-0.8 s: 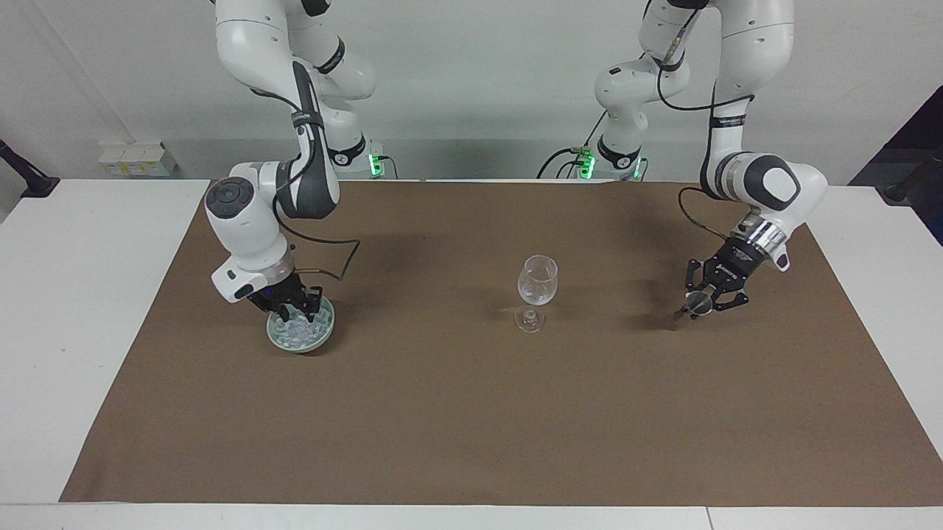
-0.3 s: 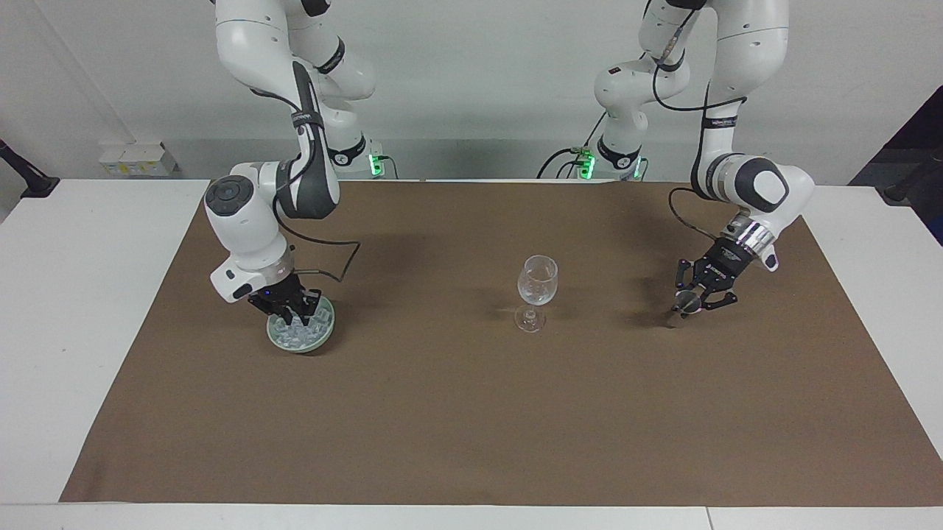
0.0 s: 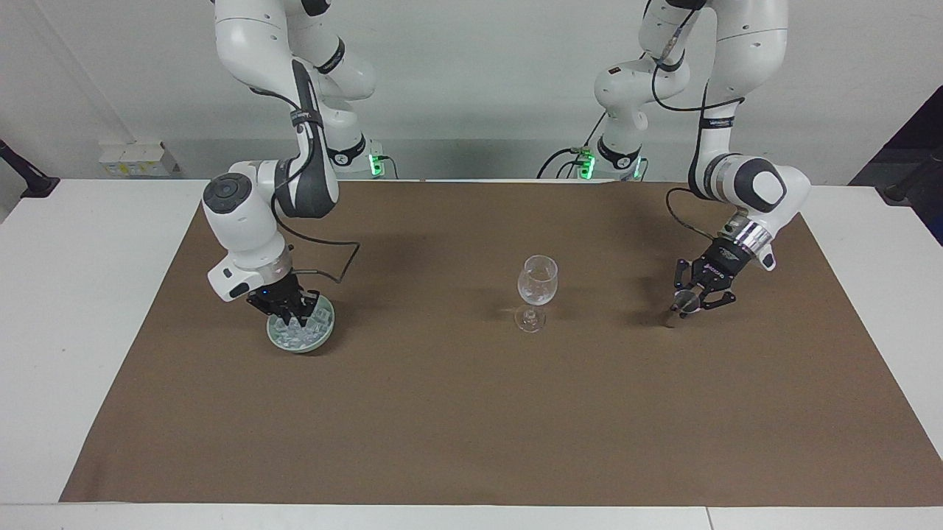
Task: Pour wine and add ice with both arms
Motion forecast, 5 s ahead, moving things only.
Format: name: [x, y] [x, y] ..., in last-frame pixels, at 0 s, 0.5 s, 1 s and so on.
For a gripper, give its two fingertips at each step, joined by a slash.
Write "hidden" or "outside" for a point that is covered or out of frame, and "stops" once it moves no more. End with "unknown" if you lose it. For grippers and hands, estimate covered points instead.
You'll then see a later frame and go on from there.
clear ice cube: [295, 322] [273, 283] [256, 240] [248, 211] [252, 207] [326, 202] [397, 206] [467, 227] [515, 251] [534, 262] [539, 266]
robot's left gripper: [683, 318]/[674, 312] [680, 317]/[672, 311] [680, 316]/[672, 310] [680, 316]/[670, 309] [686, 319]/[665, 303] [698, 316]/[665, 291] [720, 299]/[693, 273] [764, 282]/[746, 255] [782, 264]/[780, 239] [776, 245]/[791, 225] [781, 221]/[811, 207]
robot's right gripper: [291, 323]/[303, 323] [273, 301]/[286, 302] [251, 229]/[265, 231] [245, 211]/[260, 213] [246, 205]/[260, 207] [323, 201]/[338, 202] [400, 202]/[412, 205] [463, 222]/[473, 227] [513, 249]/[524, 253] [532, 262]/[543, 265] [537, 264]/[548, 268]

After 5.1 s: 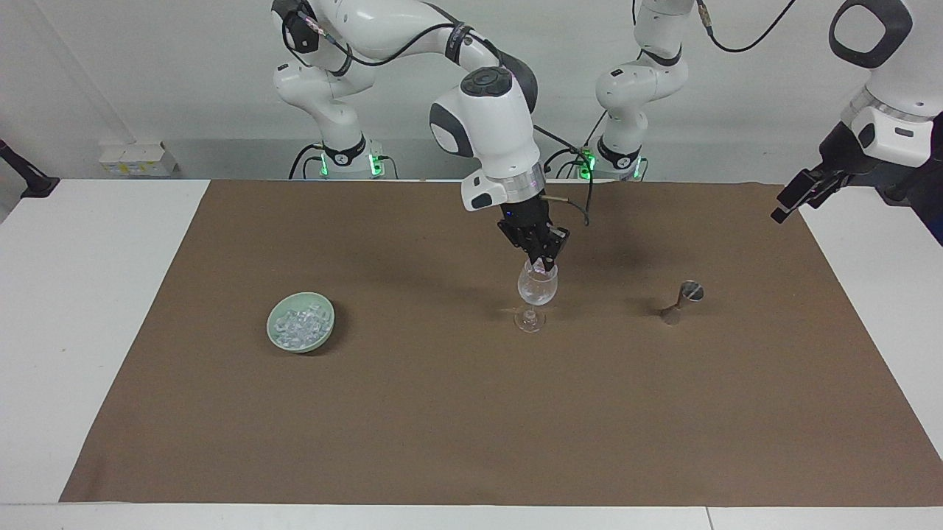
clear ice cube: [539, 266] [539, 266] [539, 270] [536, 286] stops
robot's left gripper: [777, 218]/[810, 204] [734, 208]/[776, 197] [730, 205]/[776, 198] [706, 203]/[754, 200] [699, 203]/[748, 201] [704, 201]/[755, 203] [712, 193]/[762, 194] stops
robot's right gripper: [537, 264]/[548, 268] [535, 264]/[547, 268] [536, 266]/[547, 269] [533, 264]/[549, 270] [523, 249]/[540, 255] [513, 242]/[532, 249] [459, 220]/[483, 229] [392, 205]/[426, 216] [305, 185]/[349, 194] [250, 183]/[301, 190] [232, 179]/[284, 186]

